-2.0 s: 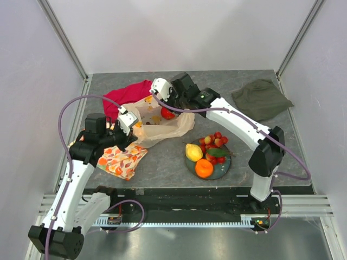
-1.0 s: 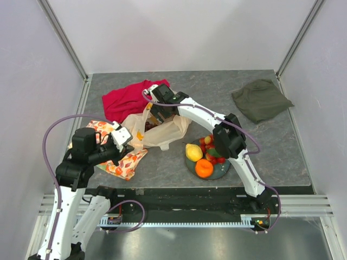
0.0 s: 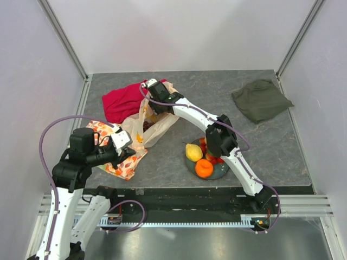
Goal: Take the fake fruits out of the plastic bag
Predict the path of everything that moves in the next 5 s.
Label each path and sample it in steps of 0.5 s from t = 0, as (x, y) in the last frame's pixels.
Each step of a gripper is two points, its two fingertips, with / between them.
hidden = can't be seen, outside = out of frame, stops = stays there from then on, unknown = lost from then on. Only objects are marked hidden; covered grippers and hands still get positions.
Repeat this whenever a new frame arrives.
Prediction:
translucent plastic bag: (150, 117) (158, 116) (161, 116) (162, 117) stops
red fake apple: hidden (164, 101) (162, 106) (191, 102) (209, 137) (224, 171) (224, 169) (223, 168) (221, 167) stops
robot's left gripper: (136, 151)/(136, 151) (138, 143)/(138, 143) (141, 126)/(141, 126) (140, 118)/(140, 118) (137, 115)/(137, 115) (137, 116)/(137, 116) (138, 120)/(138, 120) (138, 121)/(138, 121) (138, 121)/(138, 121) (139, 122)/(139, 122) (139, 124)/(139, 124)
robot's right gripper: (157, 110)/(165, 104) (165, 106)/(173, 99) (162, 112)/(168, 104) (193, 106)/(198, 93) (227, 164)/(229, 152) (226, 174)/(228, 164) (221, 164)/(226, 155) (224, 170)/(228, 162) (220, 168)/(225, 160) (220, 169)/(227, 158) (219, 158)/(225, 143)

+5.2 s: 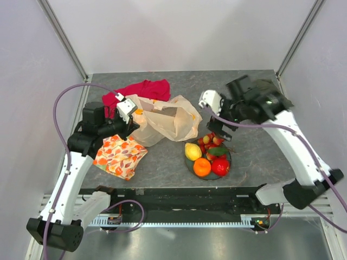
translucent plastic bag: (164, 119) (165, 128) (168, 118) (175, 101) (178, 98) (177, 107) (176, 113) (172, 116) (170, 121) (170, 121) (167, 119)
dark purple fake grapes: hidden (151, 126) hidden hidden hidden hidden hidden hidden hidden (161, 119) (158, 119)
robot's left gripper: (139, 125)/(139, 125) (137, 135)/(137, 135) (144, 120)/(144, 120) (152, 58)/(152, 58) (145, 114)/(145, 114) (144, 124)/(144, 124) (148, 115)/(148, 115) (144, 112)/(144, 112) (140, 120)/(140, 120) stops
robot's right gripper: (216, 137)/(222, 117) (175, 128)/(178, 116) (184, 98)/(193, 90) (196, 64)/(209, 56) (204, 83)/(218, 72) (180, 116)/(181, 112) (177, 109)/(178, 108) (163, 120)/(164, 117) (178, 138)/(179, 135) (164, 120)/(167, 116) (156, 122)/(166, 116)

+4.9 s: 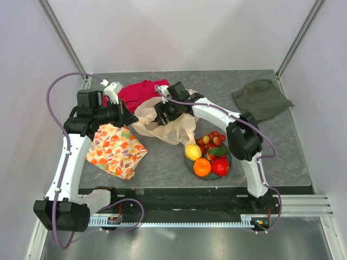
translucent plastic bag: (167, 119) (166, 118) (165, 116) (166, 118) (169, 123) (171, 121) (173, 113) (169, 112) (164, 115) (163, 116) (162, 119)
dark purple fake grapes: (158, 119) (156, 118) (155, 116) (159, 116) (164, 121) (165, 113) (169, 88) (202, 79) (220, 102) (216, 137) (206, 155)
robot's left gripper: (138, 119)/(138, 119) (138, 122)/(138, 122) (139, 124)/(139, 124) (138, 124)/(138, 124) (138, 119)/(138, 119) (139, 108)/(139, 108) (138, 106)/(138, 106) (135, 100)/(135, 100) (125, 88)/(125, 88) (125, 91)/(125, 91) (123, 99)/(123, 99)
robot's right gripper: (159, 124)/(168, 118) (152, 121)/(163, 118) (152, 118)/(162, 116) (158, 117)/(158, 117) (165, 115)/(165, 115) (163, 117)/(163, 117) (171, 80)/(171, 80) (198, 56)/(198, 56) (225, 90)/(225, 90) (224, 127)/(224, 127) (215, 143)/(215, 143)

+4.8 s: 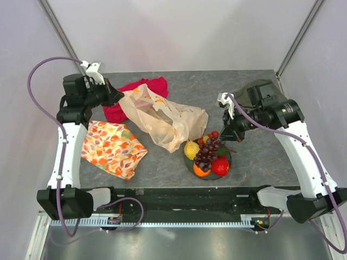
translucent plastic bag: (163, 118) (162, 122) (161, 124) stops
dark purple fake grapes: (207, 154) (203, 157) (202, 155) (203, 152) (202, 152) (200, 148) (193, 142) (187, 151) (186, 153) (194, 150) (204, 138)
robot's left gripper: (123, 94)/(123, 94) (123, 105)/(123, 105) (123, 105)/(123, 105) (123, 106)/(123, 106) (123, 106)/(123, 106) stops
robot's right gripper: (217, 139)/(217, 139) (211, 145)/(211, 145) (208, 145)/(208, 145) (206, 142)/(206, 142) (205, 142)/(205, 142) (205, 140)/(205, 140) (201, 133)/(201, 133) (190, 142)/(190, 142) (186, 143)/(186, 143) (197, 136)/(197, 136) (210, 115)/(210, 115)

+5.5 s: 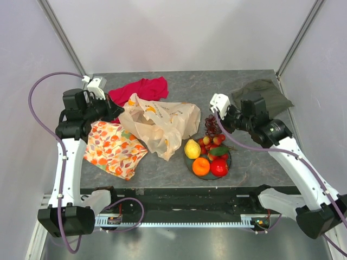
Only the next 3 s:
translucent plastic bag: (159, 124) (159, 126) (159, 125) (160, 109) (176, 86) (199, 84) (203, 84)
dark purple fake grapes: (213, 126) (208, 148) (205, 156) stops
robot's left gripper: (123, 109)/(123, 109) (124, 112)/(124, 112) (125, 112)/(125, 112) (130, 78)/(130, 78) (168, 39)/(168, 39) (160, 34)/(172, 39) (131, 60)/(149, 70)
robot's right gripper: (215, 120)/(215, 120) (208, 144)/(211, 132) (207, 141)/(214, 123) (212, 111)/(228, 99) (230, 102)/(248, 94) (231, 101)/(250, 94) (233, 98)/(253, 94)

